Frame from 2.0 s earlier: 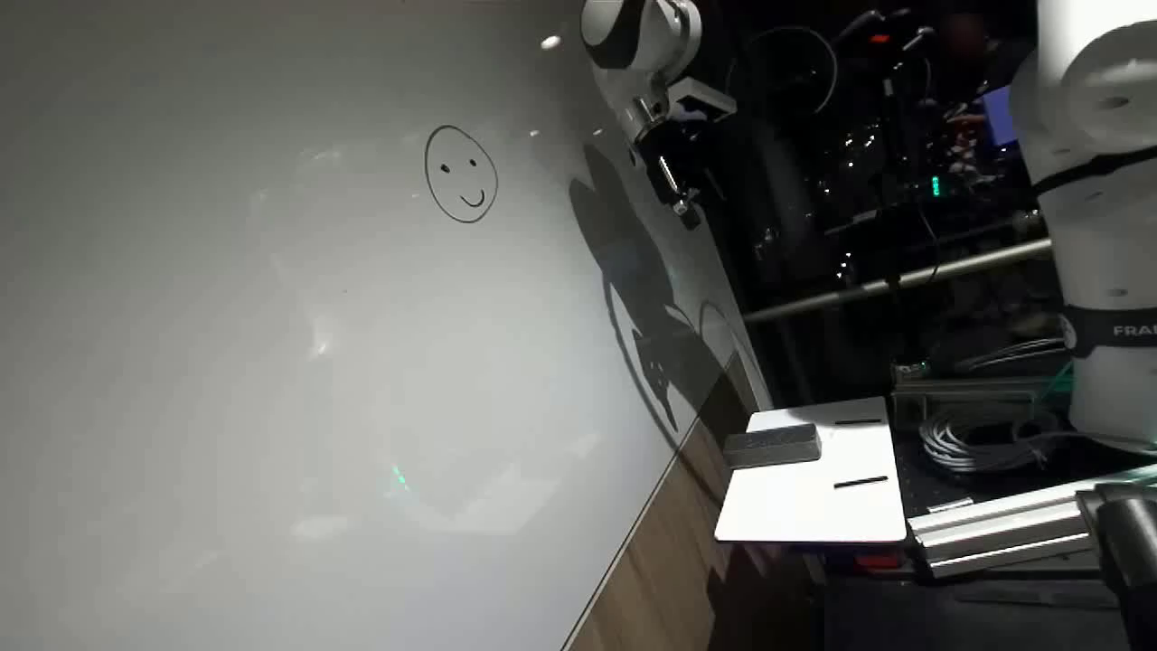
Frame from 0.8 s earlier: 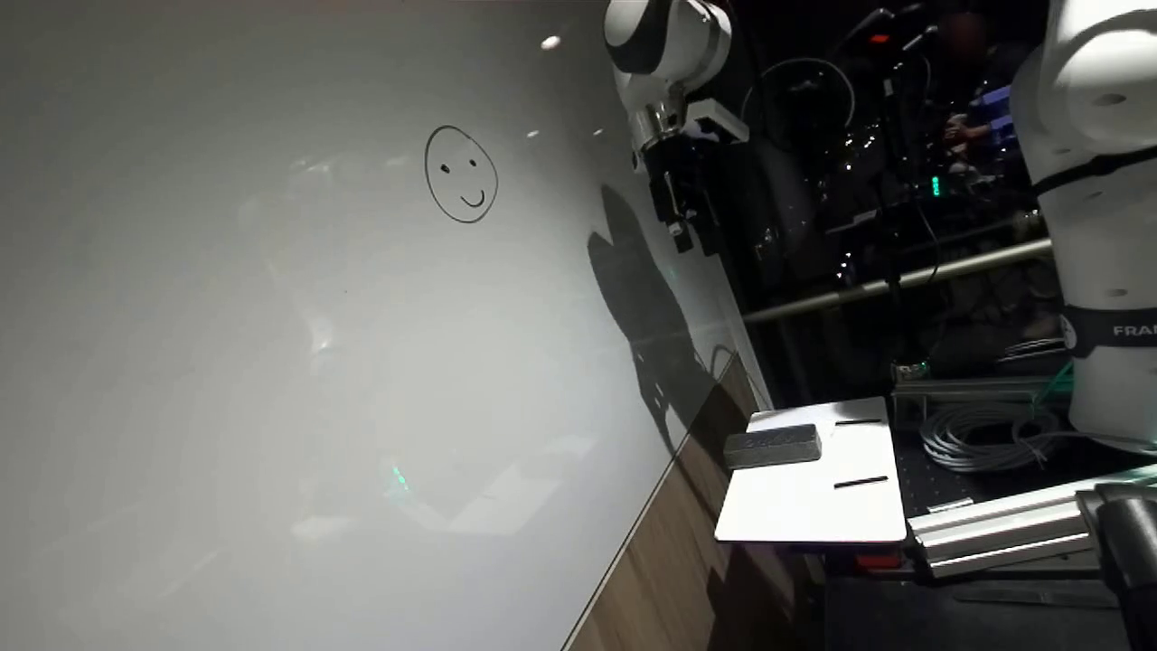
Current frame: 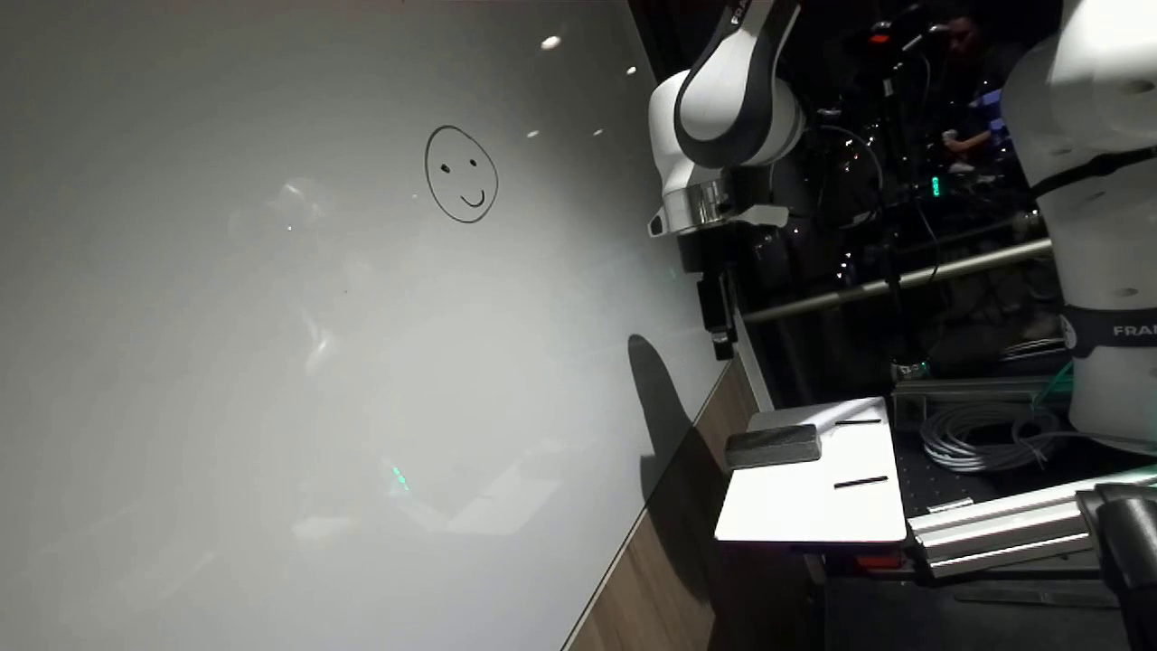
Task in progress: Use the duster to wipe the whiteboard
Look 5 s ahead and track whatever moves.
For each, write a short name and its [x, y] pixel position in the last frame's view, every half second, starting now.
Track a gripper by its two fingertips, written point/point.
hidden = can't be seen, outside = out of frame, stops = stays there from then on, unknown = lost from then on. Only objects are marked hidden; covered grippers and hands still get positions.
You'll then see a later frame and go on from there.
dark grey whiteboard duster: [772, 447] [772, 447] [772, 447] [772, 447] [772, 445] [757, 438] [704, 394] [644, 319] [621, 250] [604, 204] [561, 213]
gripper: [730, 342]/[727, 358] [740, 377]/[737, 401] [762, 402]/[759, 430] [770, 418]/[769, 448] [770, 431]/[770, 454] [763, 433]/[763, 452] [704, 388]/[700, 404] [646, 312]/[638, 324] [632, 242]/[622, 250] [612, 195]/[600, 196] [569, 209]/[554, 210]

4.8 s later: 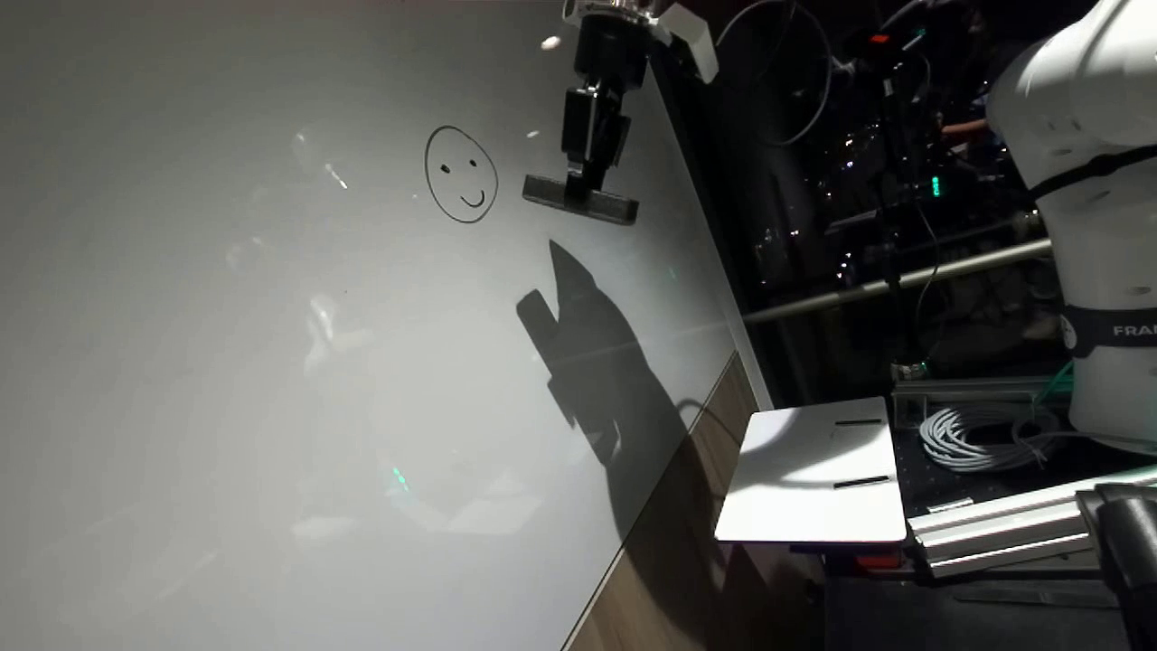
dark grey whiteboard duster: [580, 201] [531, 231] [529, 250] [522, 246] [507, 226] [493, 195] [487, 170] [496, 167] [513, 183] [509, 195] [504, 208]
gripper: [590, 200]/[576, 199] [540, 227]/[523, 230] [538, 254]/[522, 264] [537, 245]/[520, 256] [522, 222]/[503, 232] [508, 191]/[487, 200] [501, 154]/[479, 163] [504, 155]/[483, 164] [534, 181]/[515, 193] [550, 200]/[533, 212] [520, 201]/[501, 211]

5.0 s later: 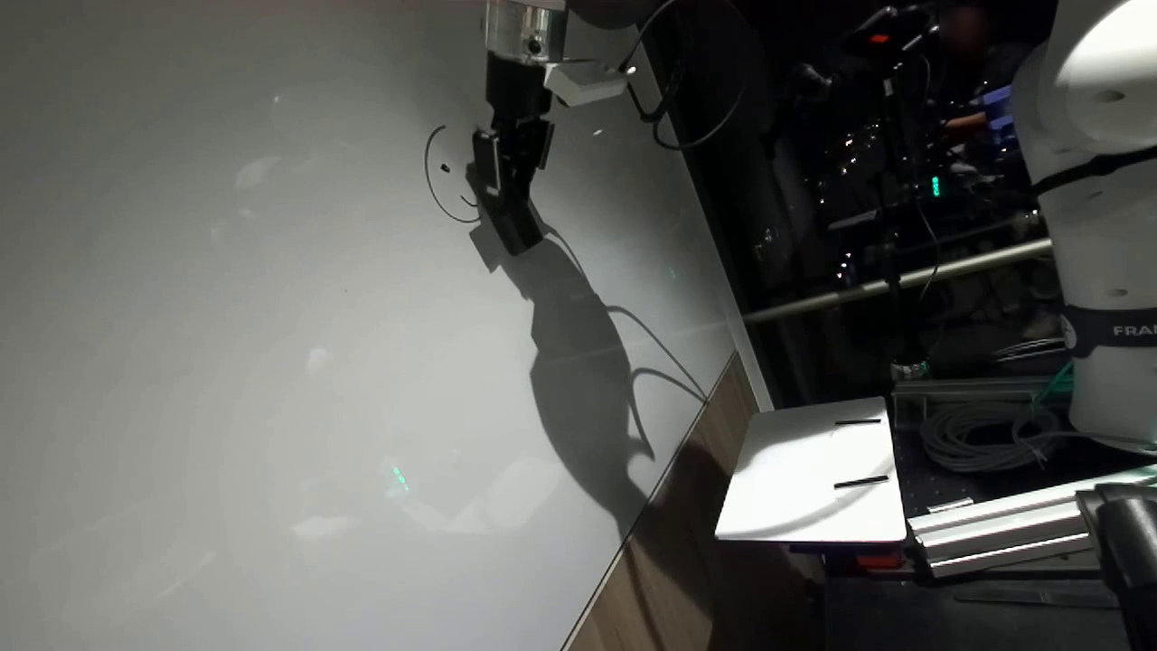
dark grey whiteboard duster: [504, 208] [448, 200] [442, 208] [441, 212] [473, 220] [503, 227] [505, 213] [491, 179] [453, 133] [424, 136] [424, 146]
gripper: [520, 201]/[501, 211] [466, 195]/[442, 204] [462, 204]/[437, 214] [459, 206]/[435, 216] [483, 213]/[463, 226] [517, 218]/[500, 233] [518, 202]/[500, 216] [511, 176]/[492, 189] [467, 119]/[443, 129] [432, 124]/[405, 132] [444, 143]/[418, 152]

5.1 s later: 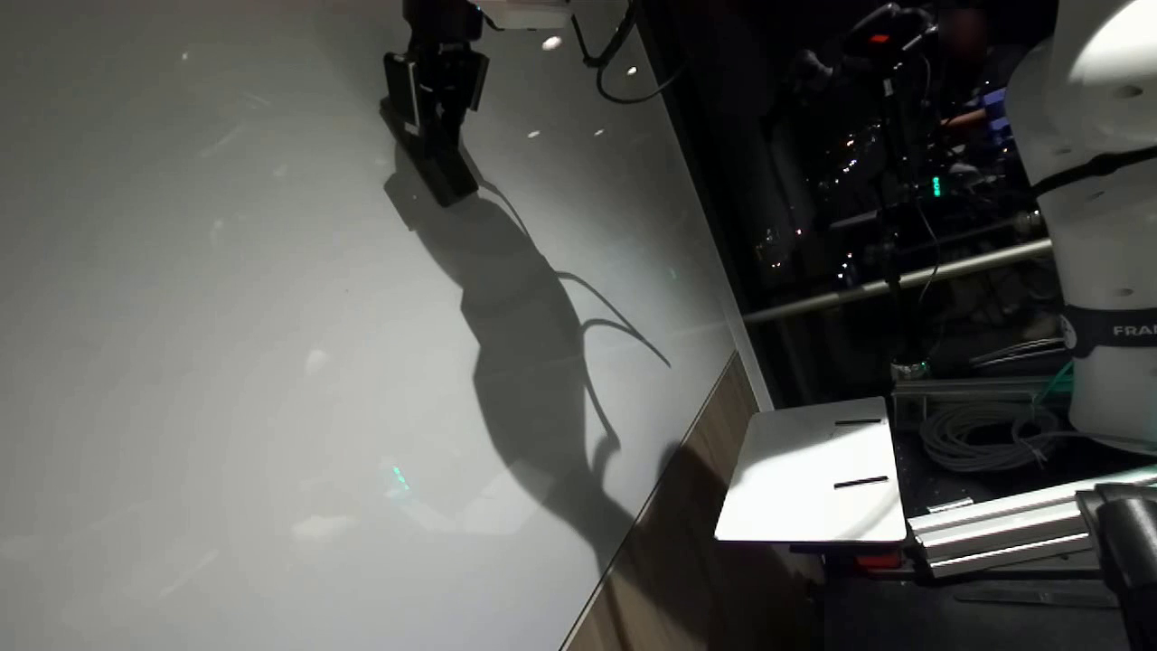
dark grey whiteboard duster: [428, 150] [469, 169] [521, 197] [605, 261] [698, 327] [772, 373] [785, 390] [802, 413] [792, 417] [779, 422] [771, 429]
gripper: [448, 145]/[423, 155] [486, 161]/[464, 172] [534, 190]/[516, 203] [610, 256]/[598, 273] [703, 318]/[696, 337] [778, 364]/[776, 385] [784, 375]/[783, 396] [803, 395]/[803, 417] [804, 403]/[804, 426] [780, 406]/[778, 428] [780, 416]/[778, 437]

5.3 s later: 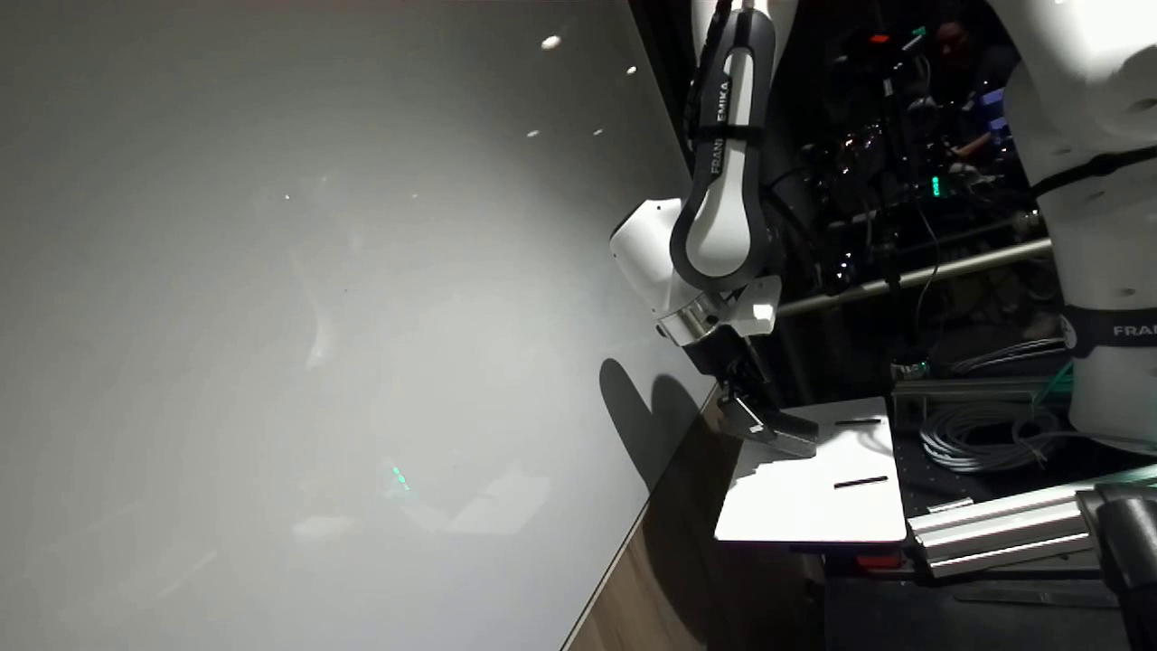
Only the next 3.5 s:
gripper: [772, 415]/[769, 437] [781, 416]/[778, 454] [771, 411]/[766, 448] [728, 338]/[718, 364] [727, 265]/[722, 276] [720, 233]/[720, 237] stops

